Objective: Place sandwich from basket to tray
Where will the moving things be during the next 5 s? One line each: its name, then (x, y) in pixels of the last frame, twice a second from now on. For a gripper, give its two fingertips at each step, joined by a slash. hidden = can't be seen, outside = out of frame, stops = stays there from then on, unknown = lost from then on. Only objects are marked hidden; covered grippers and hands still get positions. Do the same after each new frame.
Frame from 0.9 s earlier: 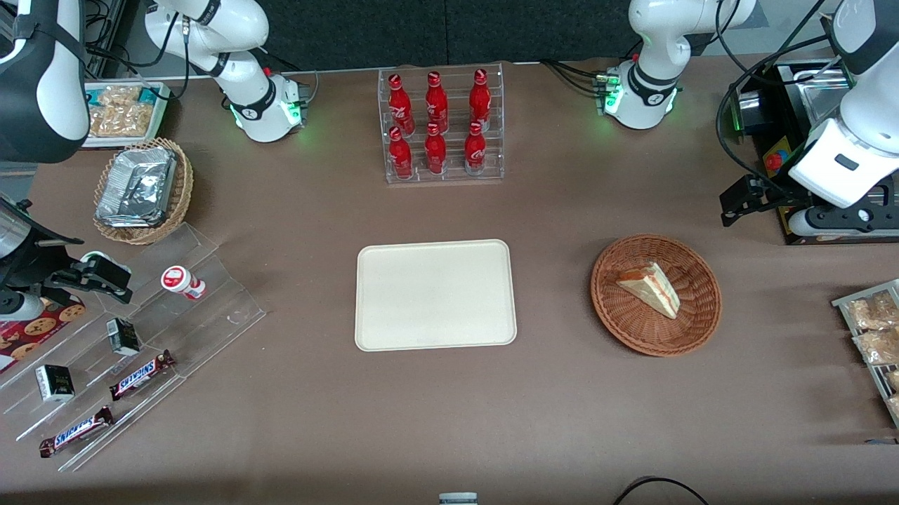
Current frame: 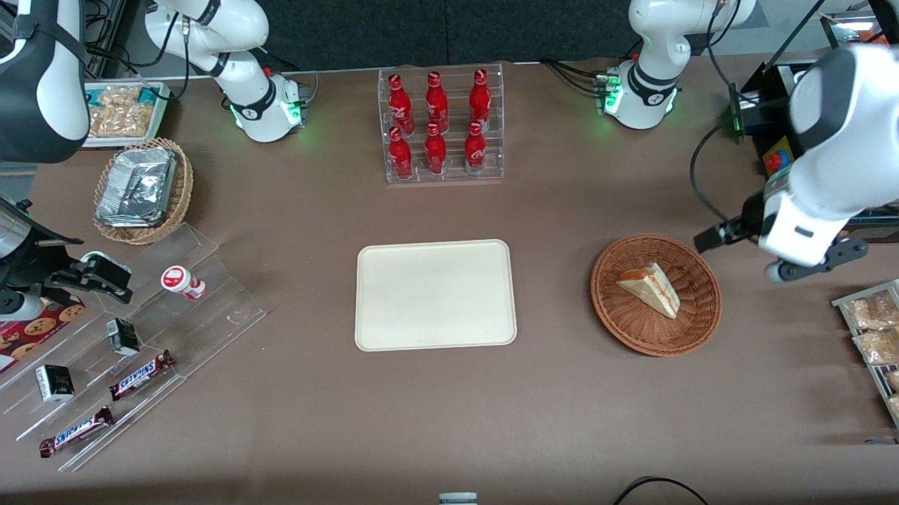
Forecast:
triangular sandwich: (650, 289) (650, 289) (650, 290) (649, 293) (636, 293) (588, 284) (527, 288) (466, 292) (440, 294) stops
gripper: (701, 246)/(747, 230) (670, 281)/(700, 253) (651, 290)/(675, 263) (641, 297)/(661, 272) (640, 293)/(646, 286) (582, 270)/(589, 265) (488, 255)/(495, 253) (441, 270)/(448, 270) (438, 285)/(445, 285) (431, 288)/(449, 289) (424, 291)/(464, 289)

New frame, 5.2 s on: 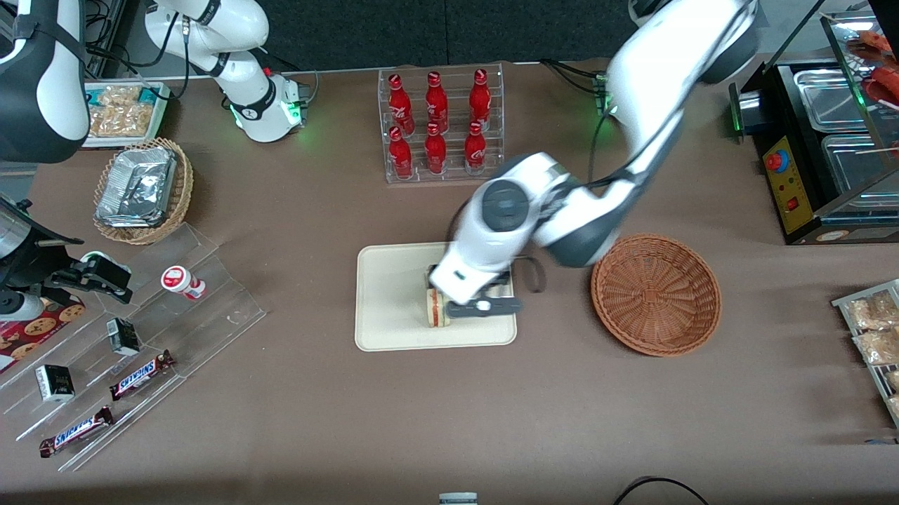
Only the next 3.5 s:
gripper: (442, 290)/(486, 287) (574, 280)/(619, 278) (677, 233)/(725, 230) (735, 197)/(792, 191) stops

